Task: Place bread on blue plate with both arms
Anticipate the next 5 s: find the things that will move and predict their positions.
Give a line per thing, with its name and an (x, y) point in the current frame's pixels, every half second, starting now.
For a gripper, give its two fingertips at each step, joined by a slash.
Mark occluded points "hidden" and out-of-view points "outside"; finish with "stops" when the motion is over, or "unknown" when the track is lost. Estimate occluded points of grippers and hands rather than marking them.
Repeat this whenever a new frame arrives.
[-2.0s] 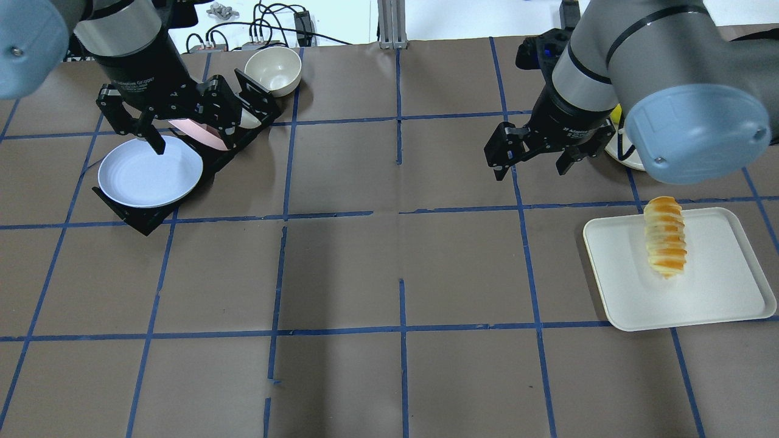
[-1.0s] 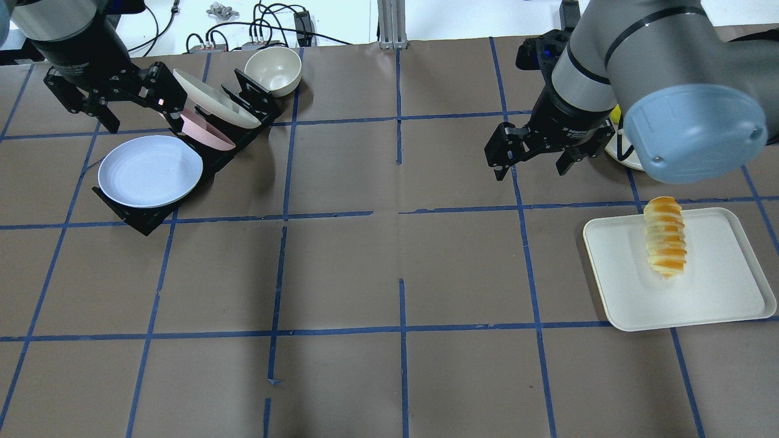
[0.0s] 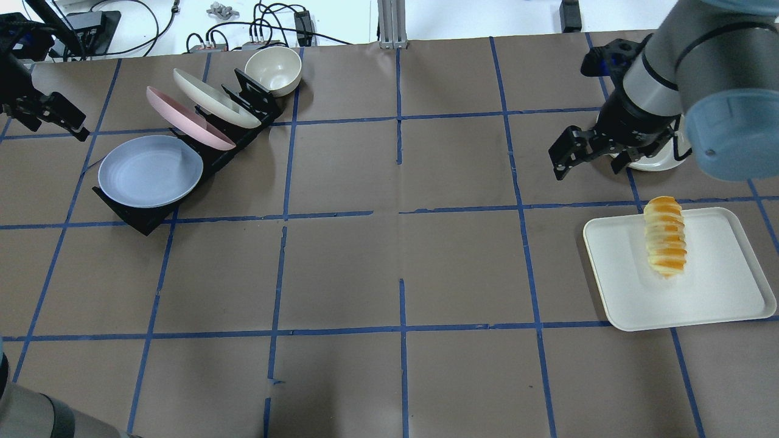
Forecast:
blue plate: (150, 172) (150, 172) (150, 172) (150, 172) (150, 172) (150, 172) (148, 172) (140, 172) (131, 174) (144, 196) (225, 197)
golden bread roll: (665, 236) (665, 236) (665, 236) (665, 236) (665, 236) (665, 236) (669, 235) (675, 231) (684, 221) (649, 207) (592, 201)
robot's left gripper: (39, 127)/(83, 136) (66, 142)/(103, 150) (80, 155)/(115, 161) (85, 159)/(119, 163) (92, 167)/(123, 169) (100, 173)/(121, 173) (106, 170)/(113, 171) (101, 163)/(104, 163) (87, 159)/(89, 160) (94, 182)/(97, 182) (171, 186)/(173, 185)
robot's right gripper: (556, 175)/(609, 170) (602, 201)/(651, 194) (610, 225)/(656, 217) (606, 242)/(651, 234) (623, 246)/(666, 237) (636, 245)/(678, 232) (644, 247)/(681, 233) (647, 247)/(672, 239) (669, 229)/(680, 226) (635, 214)/(649, 212) (575, 208)/(592, 206)

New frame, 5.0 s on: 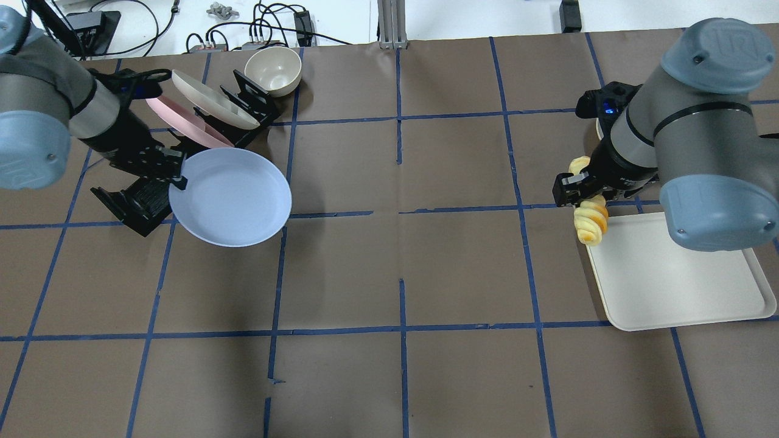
blue plate: (230, 197) (306, 196) (363, 191) (392, 196) (397, 199) stops
golden bread roll: (588, 201) (577, 200) (560, 199) (543, 196) (484, 192) (422, 189) (382, 188) (394, 192) (414, 206) (422, 204) (424, 203)
robot's left gripper: (178, 185)/(180, 185) (266, 187)/(268, 187) (326, 182)/(328, 181) (351, 184)/(354, 184) (342, 181)/(363, 180) (278, 160)/(321, 157) (206, 133)/(259, 134) (173, 129)/(230, 130) (169, 127)/(227, 128) (165, 130)/(224, 130) (166, 133)/(224, 133)
robot's right gripper: (574, 207)/(590, 206) (561, 205)/(577, 204) (543, 202)/(559, 202) (529, 200)/(546, 199) (511, 204)/(528, 203) (428, 189)/(445, 187) (374, 189)/(389, 186) (386, 192)/(401, 189) (395, 195)/(417, 189) (380, 184)/(424, 174) (390, 175)/(434, 164)

